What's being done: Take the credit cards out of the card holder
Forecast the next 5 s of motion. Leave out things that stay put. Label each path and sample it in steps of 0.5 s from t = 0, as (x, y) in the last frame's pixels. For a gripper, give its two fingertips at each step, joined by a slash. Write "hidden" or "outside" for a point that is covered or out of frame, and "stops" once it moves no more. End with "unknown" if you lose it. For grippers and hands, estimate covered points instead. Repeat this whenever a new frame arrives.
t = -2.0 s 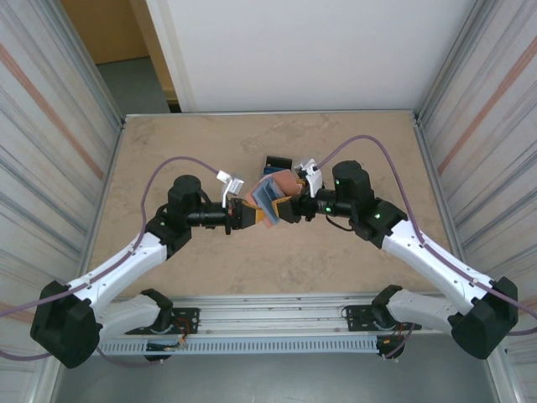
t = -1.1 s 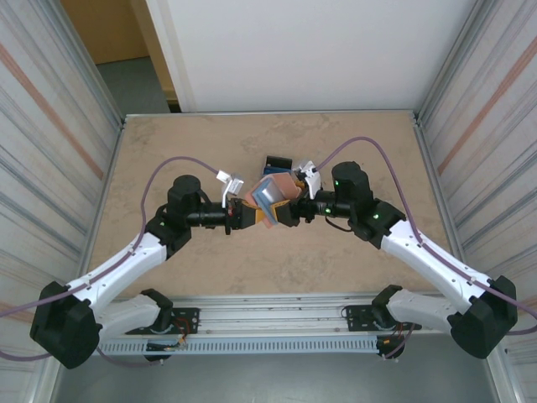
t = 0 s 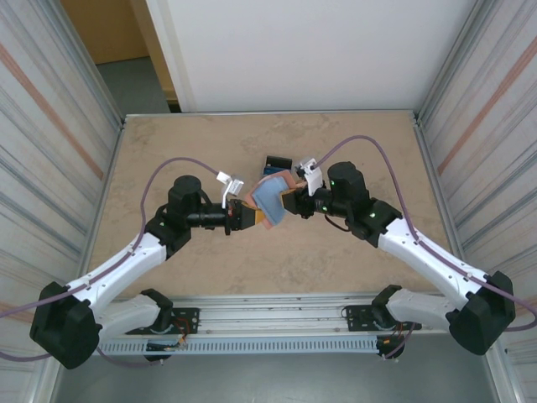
robot's right gripper: (279, 193)/(284, 188) (284, 188)/(286, 187) (285, 190)/(287, 189) (283, 191)/(290, 187) (269, 209)/(285, 195) (269, 208)/(285, 195) (272, 206)/(288, 192) (272, 206)/(288, 193) (282, 200)/(296, 190) (287, 197)/(303, 189) (300, 190)/(317, 183)

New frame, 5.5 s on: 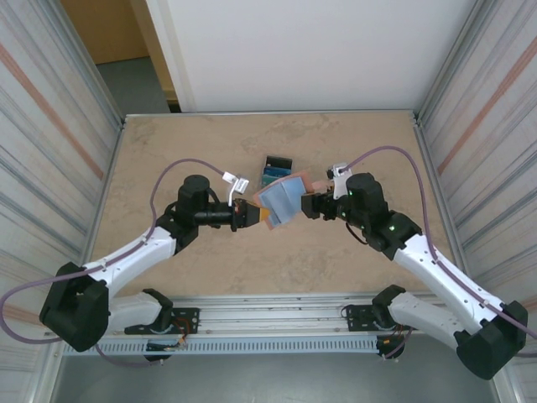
robot's right gripper: (303, 194)/(327, 187) (289, 204)/(312, 192) (267, 214)/(279, 204) (269, 209)/(286, 197) (270, 210)/(285, 199) (274, 210)/(287, 201) (272, 210)/(287, 200) (271, 211)/(287, 200) (273, 209)/(288, 199) (273, 210)/(288, 199) (277, 206)/(288, 199)

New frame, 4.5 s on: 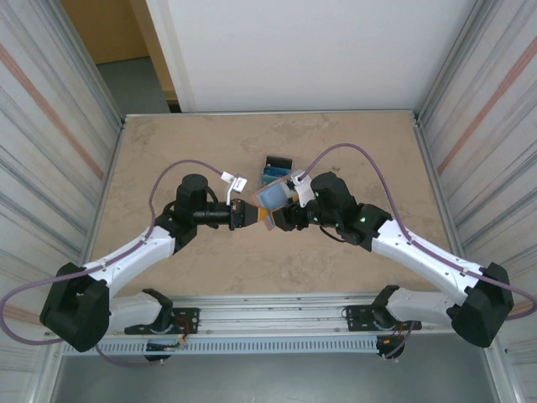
robot's right gripper: (273, 210)/(288, 199) (277, 206)/(288, 200) (291, 195)/(304, 190) (305, 190)/(321, 186) (290, 196)/(302, 190) (272, 210)/(285, 202) (271, 209)/(286, 199) (270, 209)/(285, 200) (277, 204)/(288, 198) (282, 201)/(293, 196) (289, 196)/(301, 191)

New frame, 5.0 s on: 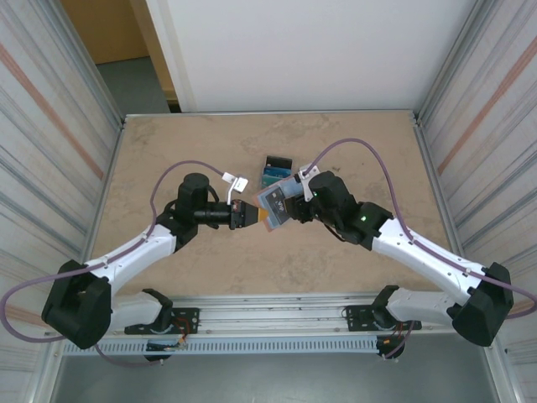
robot's right gripper: (288, 197)/(300, 192) (296, 191)/(309, 187) (299, 190)/(316, 186) (291, 194)/(320, 187) (288, 206)/(315, 197) (276, 211)/(295, 200) (274, 211)/(290, 202) (279, 207)/(293, 200) (287, 198)/(307, 191) (291, 199)/(320, 194) (292, 198)/(310, 196)

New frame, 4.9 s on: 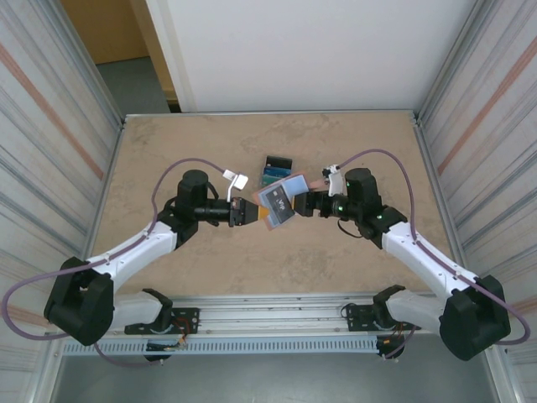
pink card holder: (284, 200) (286, 204) (293, 206) (287, 221) (284, 223) (282, 233) (285, 233) stops
black credit card: (280, 204) (283, 207) (286, 208) (280, 225) (278, 226) (279, 233) stops
robot's left gripper: (268, 212)/(268, 212) (269, 215)/(270, 215) (243, 204)/(259, 207) (227, 216)/(254, 222) (237, 215)/(264, 225) (240, 225)/(267, 235) (248, 223)/(274, 234) (246, 223)/(273, 232) (244, 226)/(271, 235) stops
robot's right gripper: (292, 198)/(310, 196) (295, 195)/(297, 195) (301, 202)/(302, 202) (290, 214)/(292, 214) (289, 218)/(291, 218) (290, 224)/(297, 228) (305, 219)/(323, 224) (295, 214)/(305, 216) (285, 222)/(291, 223) (284, 227)/(289, 228) (287, 228)/(291, 229)

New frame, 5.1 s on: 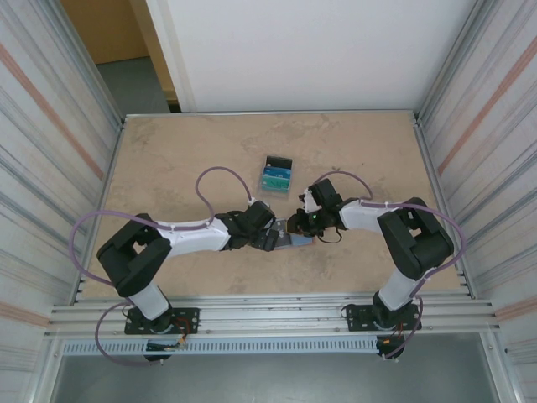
black credit card: (282, 233) (282, 233) (283, 232) (286, 231) (289, 231) (289, 231) (290, 231) (291, 230) (302, 222) (300, 186) (289, 156)
robot's left gripper: (244, 227)/(271, 236) (244, 227)/(271, 236) (244, 227)/(271, 236) (244, 226)/(271, 236) (253, 217)/(280, 227) (254, 219)/(280, 231) (253, 220)/(279, 231) (252, 220)/(278, 232) (248, 221)/(274, 232) (241, 214)/(267, 225) (230, 210)/(258, 217)
robot's right gripper: (286, 229)/(290, 230) (288, 229)/(288, 229) (290, 227)/(290, 228) (295, 226)/(295, 226) (295, 226)/(296, 227) (294, 225)/(299, 228) (292, 225)/(295, 226) (297, 223)/(297, 224) (307, 215)/(307, 215) (304, 179)/(305, 179) (291, 151)/(292, 150)

